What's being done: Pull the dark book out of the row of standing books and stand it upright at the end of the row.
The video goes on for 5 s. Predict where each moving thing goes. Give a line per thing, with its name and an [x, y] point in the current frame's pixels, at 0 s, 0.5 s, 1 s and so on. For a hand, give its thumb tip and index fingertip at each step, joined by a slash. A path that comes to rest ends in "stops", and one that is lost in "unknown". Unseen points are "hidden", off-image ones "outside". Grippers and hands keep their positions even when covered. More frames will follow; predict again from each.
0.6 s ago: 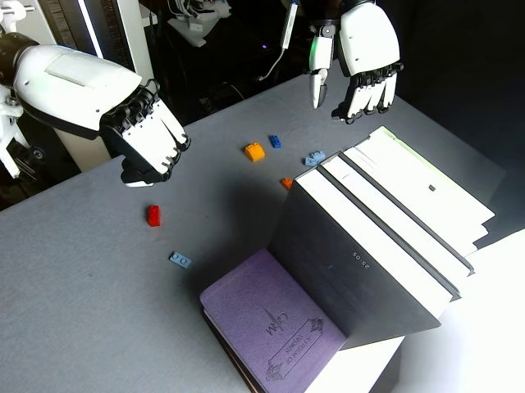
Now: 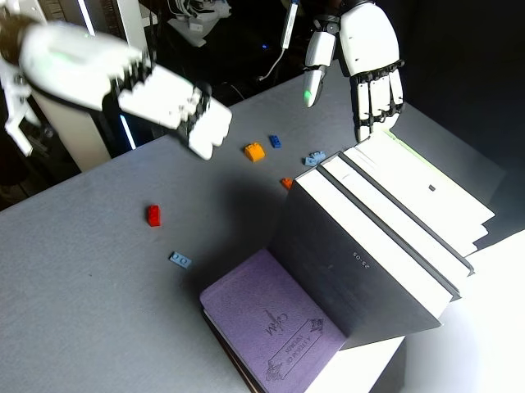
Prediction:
dark hardcover book: [374, 239] [374, 239] [374, 239] [374, 239] [374, 239] [372, 237] [370, 235] [350, 218] [324, 199] [299, 179] [284, 178]
left robot hand: [187, 123]/[227, 117] [236, 122]/[270, 103] [285, 122]/[319, 91] [331, 128]/[383, 90] [340, 147]/[395, 119] [326, 143]/[379, 129] [313, 140]/[363, 139] [282, 136]/[329, 139] [248, 132]/[292, 136] [214, 128]/[254, 134] [199, 134]/[237, 148]

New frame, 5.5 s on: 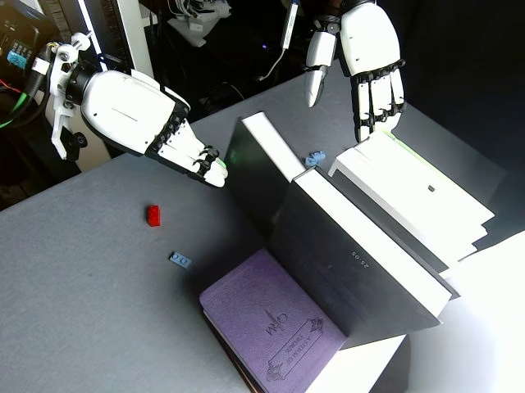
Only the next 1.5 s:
dark hardcover book: [272, 182] [259, 187] stops
left robot hand: [190, 143]/[225, 167] [185, 144]/[218, 170] [165, 149]/[195, 189] [141, 160]/[165, 210]

